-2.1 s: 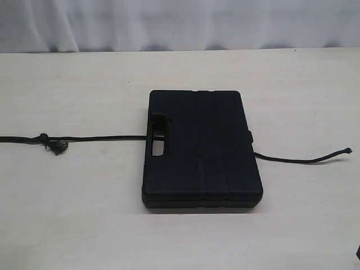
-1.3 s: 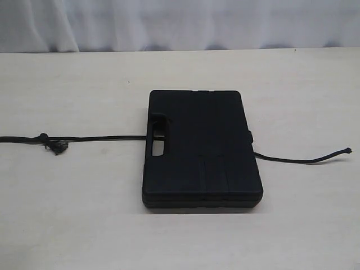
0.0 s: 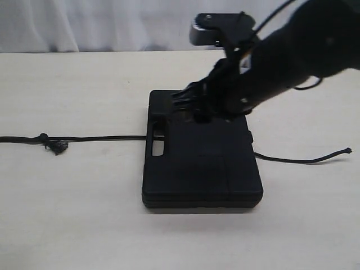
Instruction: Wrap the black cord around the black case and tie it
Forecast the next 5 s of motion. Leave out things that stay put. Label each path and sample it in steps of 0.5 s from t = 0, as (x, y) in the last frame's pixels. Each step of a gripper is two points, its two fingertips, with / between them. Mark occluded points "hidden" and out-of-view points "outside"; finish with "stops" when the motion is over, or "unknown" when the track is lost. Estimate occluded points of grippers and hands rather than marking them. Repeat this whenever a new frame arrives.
black plastic case: (201, 148) (201, 148) (201, 148) (201, 148) (201, 148) (201, 148) (201, 148) (202, 148) (210, 142) (223, 129) (228, 119)
robot's right gripper: (184, 118)/(210, 114) (128, 131)/(153, 127) (136, 139)/(160, 135) (134, 141)/(158, 137) (134, 145)/(157, 141) (134, 145)/(157, 141) (132, 141)/(155, 138) (141, 142)/(152, 140) (148, 134)/(157, 133) (180, 93)/(190, 93) (194, 64)/(202, 69)

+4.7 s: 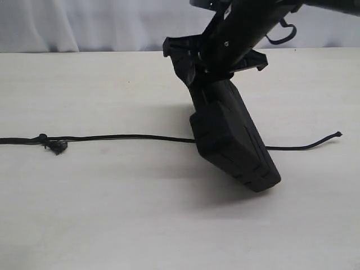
black plastic case: (228, 123) (228, 117) (228, 112) (231, 109) (235, 109) (240, 108) (240, 109) (236, 110) stops
robot's right gripper: (189, 80)/(198, 81) (199, 61)/(206, 67) (217, 63)/(224, 68) (226, 60)/(239, 67) (235, 62)/(249, 68) (245, 63)/(260, 67) (237, 68)/(257, 73) (234, 66)/(254, 74) (236, 62)/(255, 70) (236, 59)/(256, 66) (237, 60)/(257, 67)

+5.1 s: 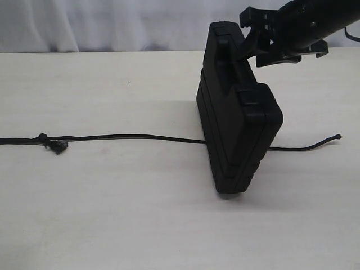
robot's left gripper: outside outside outside outside (1, 18)/(1, 18) (170, 58)/(170, 58) (268, 101)/(268, 101) (270, 104)/(270, 104) (267, 104)/(267, 104) stops
robot's right gripper: (237, 60)/(257, 67) (237, 62)/(257, 69) (237, 63)/(256, 70) (237, 63)/(256, 70) (237, 61)/(256, 68) (237, 61)/(256, 68) (237, 61)/(256, 68) (237, 61)/(257, 67) (236, 55)/(255, 60) (223, 66)/(243, 68) (228, 69)/(245, 70)

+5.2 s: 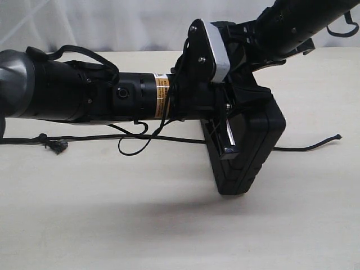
robot's left gripper: (267, 104)/(267, 104) (261, 110)/(261, 110) (203, 81)/(203, 81) (174, 80)/(174, 80) (157, 105)/(157, 105) (148, 101)/(148, 101) (117, 86)/(117, 86) (51, 102)/(51, 102) (36, 107)/(50, 134) (47, 131)/(44, 160) (40, 120)/(45, 147)

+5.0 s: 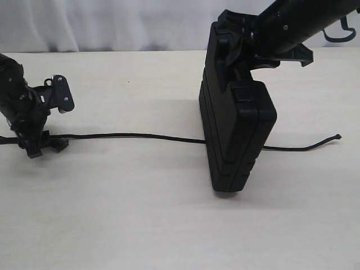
black cord: (157, 137) (158, 137) (161, 147) (177, 148) (177, 148) (177, 148) (180, 148) (190, 146) stops
robot's left gripper: (40, 120)/(45, 147) (42, 136)/(44, 141) (94, 150)/(99, 150) (109, 146)/(128, 140) (84, 135)/(105, 139) (96, 137)/(118, 140) (99, 144)/(114, 146) (122, 146)/(142, 139) (100, 127)/(111, 145) (130, 125)/(114, 148) (133, 134)/(122, 149)

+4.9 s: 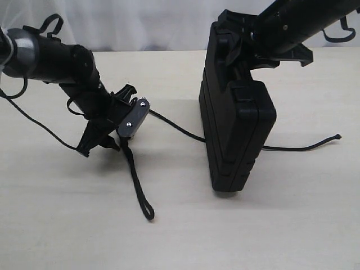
black cord: (189, 146) (195, 146) (201, 143) (200, 132) (201, 114) (199, 103) (200, 102) (202, 104) (202, 108) (202, 111) (202, 112)
robot's left gripper: (133, 130)/(119, 149) (127, 151)/(125, 155) (130, 138)/(130, 143) (127, 113)/(128, 117) (140, 83)/(143, 86) (135, 51)/(138, 52) (138, 72)/(140, 74) (154, 55)/(156, 56) (158, 84)/(160, 86) (151, 91)/(154, 93) (158, 96)/(161, 97)

